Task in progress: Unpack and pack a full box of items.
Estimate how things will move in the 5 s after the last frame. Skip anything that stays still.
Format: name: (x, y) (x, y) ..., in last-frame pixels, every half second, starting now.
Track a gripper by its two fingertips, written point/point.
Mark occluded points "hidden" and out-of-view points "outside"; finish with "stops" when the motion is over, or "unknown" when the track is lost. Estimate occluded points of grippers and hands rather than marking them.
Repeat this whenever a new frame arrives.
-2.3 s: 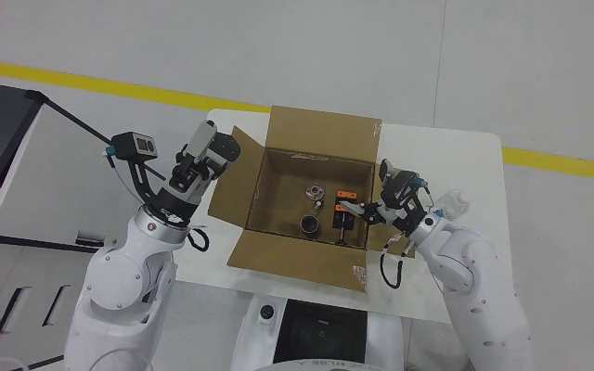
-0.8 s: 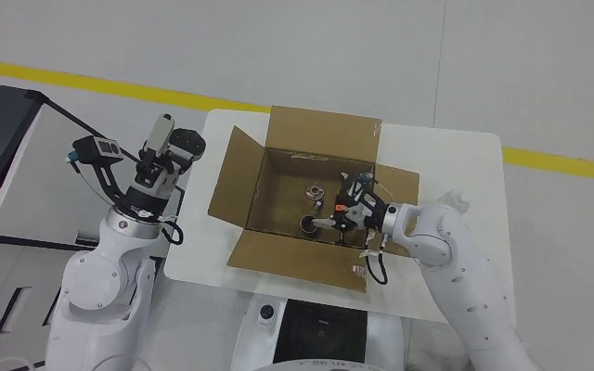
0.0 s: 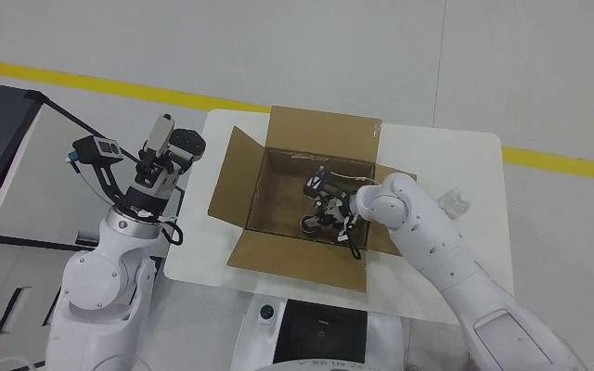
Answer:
dark metal cylinder: (310, 225) (310, 225) (313, 212) (316, 199) (348, 201) (388, 206) (440, 245) (459, 268) (457, 265) (459, 260) (454, 252)
robot's right gripper: (304, 226)/(320, 200) (307, 226)/(317, 209) (309, 217)/(309, 216) (310, 195)/(310, 194) (352, 195)/(353, 194) (371, 195)/(372, 194) (464, 246)/(466, 245) (464, 263)/(465, 263) (464, 263)/(466, 263) (468, 259)/(470, 259) (466, 253)/(467, 253)

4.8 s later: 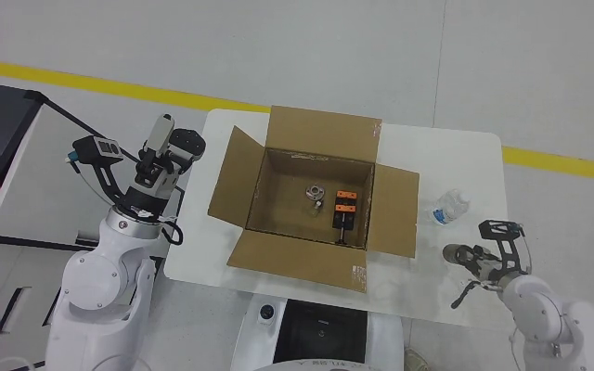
robot's right gripper: (466, 253)/(467, 253) (456, 247)/(458, 247) (455, 246)/(457, 246) (455, 241)/(465, 243) (466, 223)/(483, 224) (421, 191)/(437, 183) (388, 204)/(412, 189) (343, 218)/(371, 169) (304, 236)/(298, 195) (309, 241)/(298, 186) (327, 224)/(319, 200)

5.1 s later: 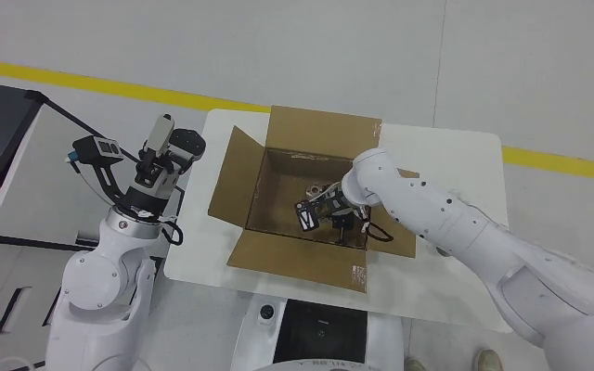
robot's right gripper: (324, 223)/(316, 201) (317, 215)/(309, 193) (323, 223)/(317, 205) (321, 215)/(316, 198) (317, 220)/(313, 204) (310, 214)/(309, 209) (298, 197)/(297, 191) (294, 176)/(294, 176) (316, 197)/(316, 197) (315, 215)/(307, 194) (312, 217)/(303, 196)

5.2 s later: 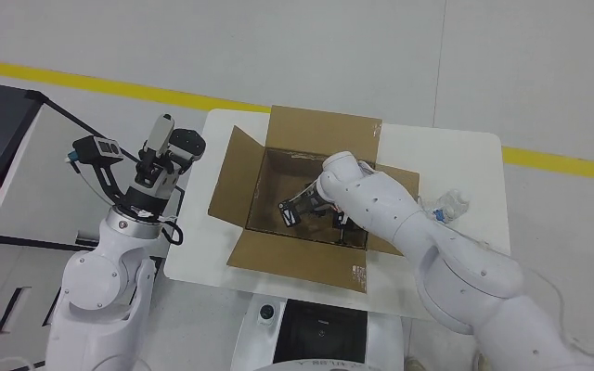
small brass fitting: hidden hidden hidden hidden hidden (281, 193) (292, 198) (307, 200) (328, 182) (384, 186) (416, 195)
robot's right gripper: (311, 219)/(301, 195) (310, 220)/(303, 202) (300, 210)/(299, 205) (294, 197)/(292, 193) (283, 189)/(282, 184) (278, 193)/(276, 188) (297, 204)/(296, 198) (298, 207)/(297, 201) (308, 187)/(310, 180) (377, 184)/(381, 178) (407, 198)/(413, 193)

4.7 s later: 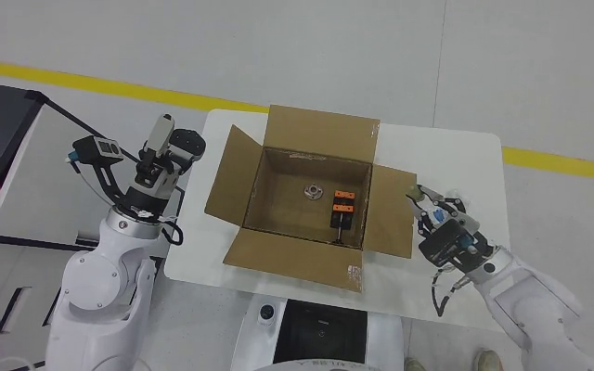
small brass fitting: (416, 193) (417, 197) (512, 196) (514, 228) (482, 237) (470, 237) (466, 237) (465, 237) (465, 237) hidden hidden
robot's right gripper: (405, 193)/(411, 187) (408, 197)/(414, 192) (503, 195)/(512, 192) (508, 224)/(514, 224) (477, 232)/(482, 232) (460, 234)/(479, 232) (502, 202)/(528, 199) (418, 132)/(444, 113) (385, 149)/(430, 112) (310, 206)/(329, 167) (302, 206)/(321, 158)

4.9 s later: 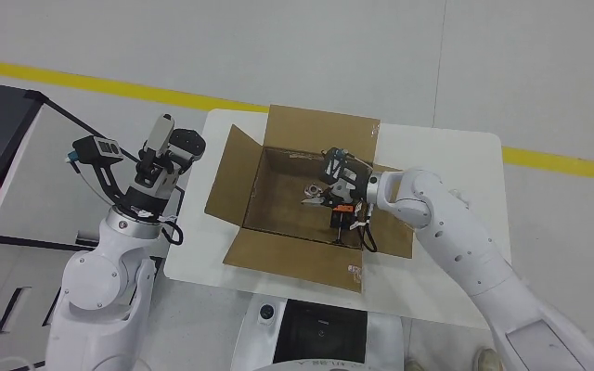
robot's right gripper: (302, 206)/(321, 158) (289, 221)/(296, 177) (304, 205)/(307, 187) (306, 207)/(310, 186) (307, 211)/(313, 181) (305, 209)/(310, 186) (303, 211)/(307, 189) (285, 211)/(289, 188) (293, 206)/(298, 182) stops

